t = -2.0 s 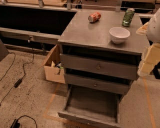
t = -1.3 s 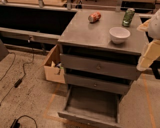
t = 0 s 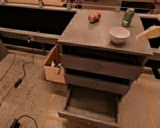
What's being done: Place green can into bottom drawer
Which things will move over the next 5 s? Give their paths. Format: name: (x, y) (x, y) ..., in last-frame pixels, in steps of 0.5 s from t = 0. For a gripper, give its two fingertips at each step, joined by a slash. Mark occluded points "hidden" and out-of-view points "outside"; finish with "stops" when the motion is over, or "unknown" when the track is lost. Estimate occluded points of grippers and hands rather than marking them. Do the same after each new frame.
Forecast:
robot gripper: (136, 39)/(158, 16) (132, 37)/(157, 21) (131, 34)/(156, 22) (130, 31)/(154, 22) (130, 26)/(151, 21) (126, 24)/(145, 19) (121, 23)/(140, 17) (118, 22)/(138, 16) (116, 20)/(139, 14) (116, 21)/(142, 15) (117, 21)/(142, 16)

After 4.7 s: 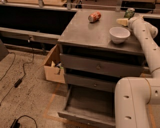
green can: (128, 17) (128, 17) (128, 17) (128, 17) (128, 17) (130, 17) (135, 15) (139, 14) (141, 14) (143, 14) (148, 13)
robot gripper: (117, 21)/(142, 16) (116, 21)/(142, 16) (118, 20)/(140, 16) (121, 18)/(136, 15) (123, 18)/(135, 15) (125, 17)/(136, 14) (130, 15)/(141, 12) (133, 14)/(145, 11) (136, 14)/(147, 10) (138, 14)/(149, 10) outside

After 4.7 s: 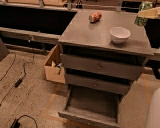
green can: (144, 14) (150, 13) (156, 11) (159, 19) (156, 35) (149, 46) (144, 57) (124, 74) (106, 86) (106, 85) (103, 88)
robot gripper: (138, 14)/(150, 10) outside outside outside outside (145, 49)/(154, 43) (139, 60)/(148, 52) (119, 78)/(129, 69) (102, 90)/(111, 80) (102, 90)/(111, 79) (99, 92)/(108, 82)

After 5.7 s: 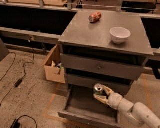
green can: (98, 91) (94, 93) (93, 95) (90, 100) (88, 101) (85, 101) (83, 100) (81, 100) (80, 102) stops
robot gripper: (94, 96)/(102, 86) (90, 96)/(97, 87) (90, 99)/(96, 90) (88, 104)/(93, 95) (86, 106)/(90, 96) (83, 105)/(87, 96) (81, 104)/(84, 95) (79, 104)/(83, 96) (78, 105)/(82, 97) (78, 106)/(82, 98) (79, 107)/(83, 98)

